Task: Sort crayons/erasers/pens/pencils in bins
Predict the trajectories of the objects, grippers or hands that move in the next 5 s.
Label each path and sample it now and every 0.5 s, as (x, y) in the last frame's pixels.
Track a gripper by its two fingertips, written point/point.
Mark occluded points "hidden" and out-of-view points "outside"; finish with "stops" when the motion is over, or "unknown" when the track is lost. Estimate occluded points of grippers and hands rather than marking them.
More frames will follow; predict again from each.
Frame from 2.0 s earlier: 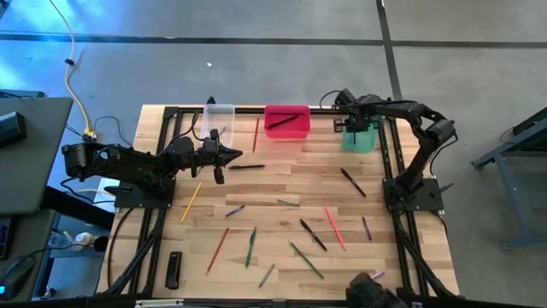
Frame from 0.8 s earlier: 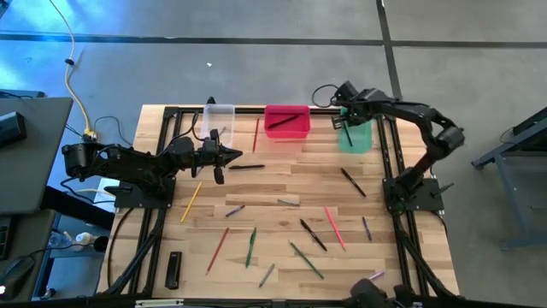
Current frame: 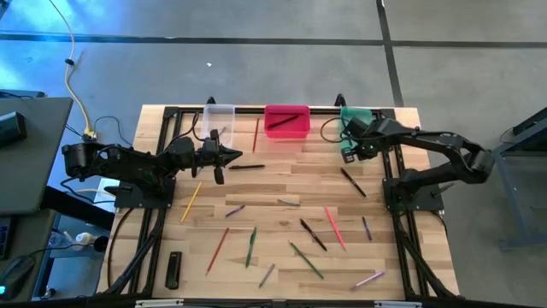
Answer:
black pen: (353, 182) (353, 182) (353, 182) (353, 182) (353, 182) (351, 181) (345, 178) (340, 175) (316, 146) (288, 114) (285, 116)
robot's right gripper: (361, 156)/(362, 156) (360, 150)/(360, 150) (360, 154)/(360, 154) (347, 162)/(347, 162) (346, 177)/(350, 174) (349, 183)/(354, 180) (352, 183)/(354, 182) (339, 177)/(340, 177) (313, 144)/(314, 143) (288, 115)/(288, 115) (286, 119)/(287, 119)

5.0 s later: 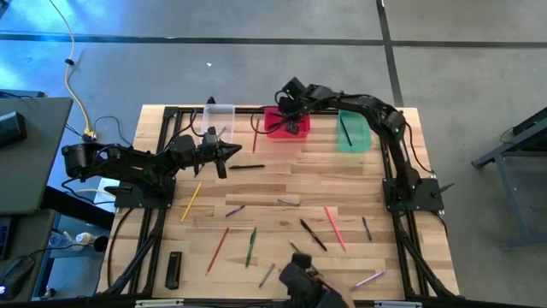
robot's left gripper: (242, 147)/(242, 147) (242, 147)/(242, 147) (241, 145)/(241, 145) (240, 145)/(240, 145) (242, 151)/(242, 152) (243, 172)/(243, 172) (230, 202)/(230, 203) (229, 207)/(232, 212) (234, 207)/(236, 212) (233, 210)/(235, 215) (233, 209)/(233, 209)
robot's right gripper: (286, 119)/(287, 119) (286, 117)/(287, 115) (288, 114)/(288, 111) (280, 105)/(280, 105) (285, 112)/(285, 112) (304, 130)/(304, 130) (309, 134)/(309, 134) stops

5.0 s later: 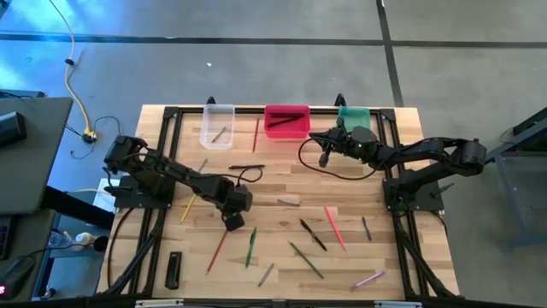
robot's left gripper: (233, 209)/(233, 209) (231, 176)/(231, 176) (222, 131)/(222, 131) (219, 122)/(219, 122) (218, 123)/(218, 123) (217, 123)/(219, 124) (223, 112)/(223, 112) (237, 136)/(237, 136) (234, 168)/(234, 168) (226, 182)/(226, 182) (217, 192)/(217, 192)
robot's right gripper: (309, 135)/(309, 135) (309, 135)/(309, 135) (309, 135)/(309, 135) (309, 135)/(309, 135) (309, 135)/(309, 135) (309, 135)/(309, 135) (309, 135)/(309, 135) (309, 135)/(309, 135) (307, 150)/(307, 150) (305, 166)/(305, 166) (307, 191)/(309, 186)

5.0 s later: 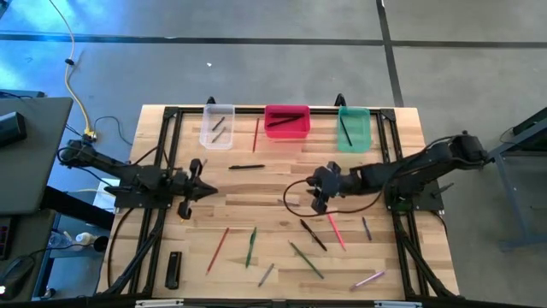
green pencil: (307, 260) (307, 260) (307, 260) (307, 260) (307, 260) (307, 255) (308, 235) (317, 197) (319, 160) (331, 133) (354, 119)
robot's left gripper: (217, 192)/(217, 192) (213, 191)/(213, 191) (214, 182)/(214, 182) (215, 176)/(215, 176) stops
robot's right gripper: (307, 191)/(309, 186) (306, 206)/(310, 198) (296, 238)/(300, 230) (294, 252)/(299, 244) (293, 247)/(296, 243) (294, 243)/(294, 243) (293, 221)/(293, 221) (304, 181)/(304, 181) (304, 149)/(305, 149) (323, 120)/(323, 120) (342, 107)/(342, 107)

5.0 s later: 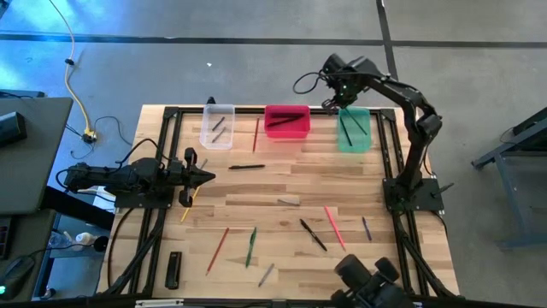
green pencil: (354, 119) (354, 119) (355, 116) (355, 123) (352, 129) (350, 131) (349, 132) hidden hidden (349, 132) (349, 132)
robot's right gripper: (342, 107)/(342, 107) (343, 107)/(343, 107) (344, 104)/(344, 104) (346, 105)/(346, 105) (345, 121)/(345, 121) (342, 121)/(346, 120) (344, 113)/(349, 111) (317, 99)/(318, 99) (301, 133)/(301, 133) (309, 169)/(309, 169) (339, 205)/(339, 205)

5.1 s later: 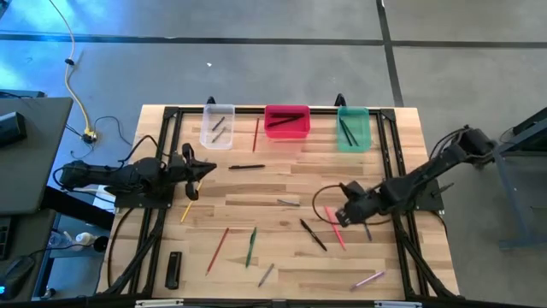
dark violet crayon: (367, 228) hidden hidden hidden (330, 202) (309, 183) (303, 165) (299, 161) (296, 163) stops
robot's left gripper: (216, 166)/(216, 166) (215, 160)/(215, 160) (214, 158)/(214, 158) (215, 160)/(215, 160) (220, 161)/(220, 161) (226, 161)/(226, 161) (242, 165)/(242, 165) (266, 169)/(266, 169) (287, 168)/(287, 175) (299, 170)/(298, 177) (299, 172)/(299, 172)
robot's right gripper: (344, 211)/(344, 211) (362, 224)/(368, 223) (364, 223)/(370, 222) (363, 226)/(365, 226) (345, 212)/(346, 212) (306, 180)/(306, 179) (303, 161)/(303, 161) (297, 160)/(297, 160) (296, 161)/(296, 161) (297, 166)/(297, 165) (297, 167)/(296, 164)

